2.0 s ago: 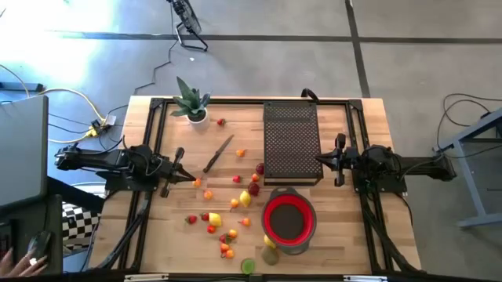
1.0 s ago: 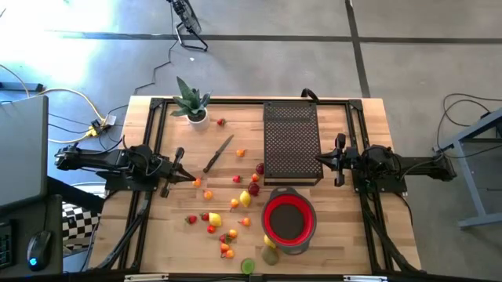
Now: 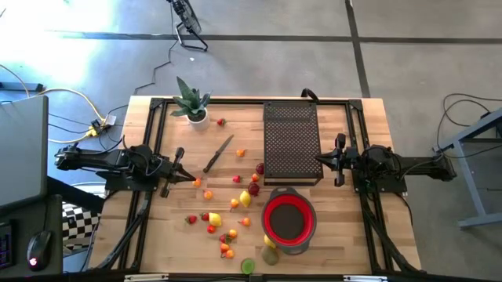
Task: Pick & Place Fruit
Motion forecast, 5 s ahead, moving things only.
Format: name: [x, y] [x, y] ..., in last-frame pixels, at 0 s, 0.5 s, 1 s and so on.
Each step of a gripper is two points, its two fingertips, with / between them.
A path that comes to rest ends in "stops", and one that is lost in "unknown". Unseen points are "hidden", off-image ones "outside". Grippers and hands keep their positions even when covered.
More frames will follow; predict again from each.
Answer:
robot's left gripper: [196, 180]/[196, 181] [196, 180]/[196, 181] [196, 180]/[196, 181] [196, 180]/[196, 180] [196, 180]/[196, 181] [196, 180]/[196, 180] [199, 168]/[199, 168] [200, 161]/[200, 161] stops
robot's right gripper: [315, 157]/[315, 157] [315, 157]/[315, 157] [315, 157]/[315, 157] [315, 157]/[315, 157] [315, 157]/[315, 157] [315, 157]/[315, 157] [315, 158]/[315, 157] [316, 157]/[316, 156] [317, 156]/[317, 156] [310, 159]/[310, 159] [304, 160]/[304, 160]

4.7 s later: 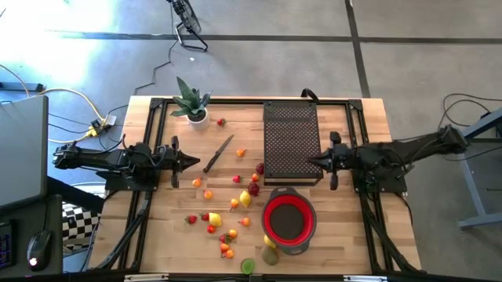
robot's right gripper: [306, 159]/[306, 159] [304, 162]/[304, 162] [307, 179]/[307, 179] [313, 199]/[313, 199] [313, 206]/[314, 205] [309, 211]/[319, 203] [308, 214]/[318, 208] [307, 217]/[317, 212] [306, 217]/[316, 211] [309, 216]/[314, 213] [310, 215]/[311, 215]

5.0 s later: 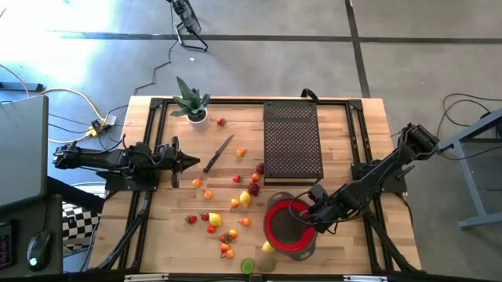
red and gray colander: [290, 226] [286, 220] [281, 222] [278, 197] [284, 150] [283, 124] [286, 116] [289, 113] stops
robot's right gripper: [310, 215]/[311, 215] [306, 209]/[307, 209] [300, 210]/[301, 210] [299, 181]/[300, 181] [306, 139]/[306, 138] [304, 114]/[304, 114] [304, 102]/[305, 102] [310, 98]/[311, 98] stops

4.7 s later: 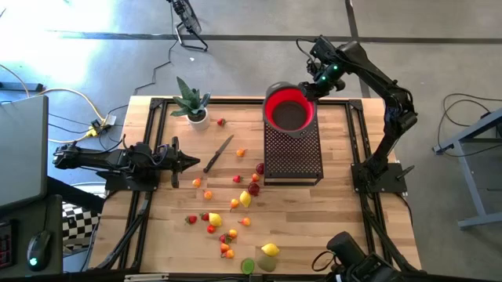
robot's right gripper: [308, 101]/[309, 101] [309, 102]/[309, 102] [311, 102]/[312, 102] [308, 103]/[314, 101] [318, 96]/[322, 95] [331, 97]/[332, 96] [308, 109]/[309, 109] [289, 133]/[289, 133] [282, 143]/[282, 143] [284, 145]/[284, 145] [286, 149]/[286, 149]

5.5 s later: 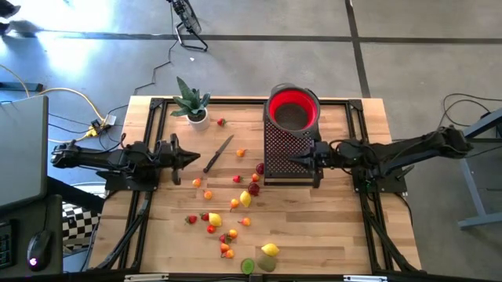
robot's left gripper: [201, 155]/[201, 155] [207, 151]/[207, 152] [216, 150]/[216, 150] [220, 151]/[221, 152] [220, 152]/[220, 152] [221, 150]/[221, 151] [239, 147]/[239, 147] [253, 140]/[253, 140] [258, 132]/[258, 132] [260, 129]/[260, 129] [262, 128]/[262, 128]
robot's right gripper: [288, 159]/[288, 159] [291, 165]/[291, 165] [291, 166]/[291, 166] [291, 166]/[291, 166] [291, 166]/[291, 166] [291, 166]/[291, 166] [292, 167]/[292, 167] [293, 171]/[293, 171] [294, 172]/[294, 172] stops

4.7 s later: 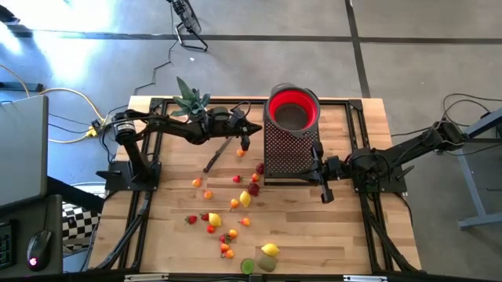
red and gray colander: [293, 110] [293, 110] [293, 110] [293, 110] [293, 110] [296, 110] [297, 110] [304, 111] [309, 111] stops
black perforated rack: [293, 143] [293, 143] [293, 143] [293, 143] [293, 143] [295, 143] [296, 143] [302, 144] [306, 144] stops
robot's left gripper: [262, 128]/[262, 128] [262, 129]/[262, 129] [262, 128]/[262, 128] [262, 128]/[262, 128] [263, 127]/[263, 127] [265, 130]/[265, 130] [267, 132]/[267, 132] [276, 137]/[276, 137] [281, 138]/[281, 138] [283, 139]/[283, 139] [276, 136]/[276, 136]

